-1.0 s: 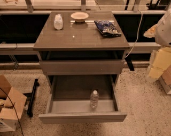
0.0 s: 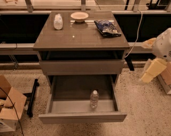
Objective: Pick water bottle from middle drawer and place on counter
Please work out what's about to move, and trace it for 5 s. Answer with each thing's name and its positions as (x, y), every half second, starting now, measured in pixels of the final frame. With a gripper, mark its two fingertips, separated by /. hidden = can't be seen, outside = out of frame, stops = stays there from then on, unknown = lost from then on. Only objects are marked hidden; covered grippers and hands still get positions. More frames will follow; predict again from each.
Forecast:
robot gripper with yellow fingers: (141, 83)/(142, 45) (131, 85)/(134, 54) (124, 89)/(128, 59) (116, 95)/(121, 67) (104, 102)/(111, 76) (101, 102)/(109, 77) (94, 103)/(103, 79) (89, 102)/(99, 82) (86, 102)/(97, 85) (87, 102)/(97, 89) (88, 99)/(94, 92)

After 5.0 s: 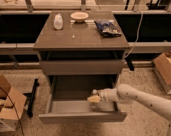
clear water bottle with white cap: (94, 99) (96, 97) (106, 80) (118, 59) (124, 44) (123, 41) (121, 30) (114, 22) (108, 20) (104, 21) (102, 24)
robot gripper with yellow fingers: (88, 99)/(94, 92) (91, 96)/(95, 91) (101, 79)/(106, 73) (112, 58)/(118, 51) (117, 44)/(123, 35) (116, 40)/(122, 32) (114, 29)/(120, 21) (108, 21)/(114, 14) (102, 18)/(108, 11) (98, 19)/(104, 13) (96, 23)/(101, 16)

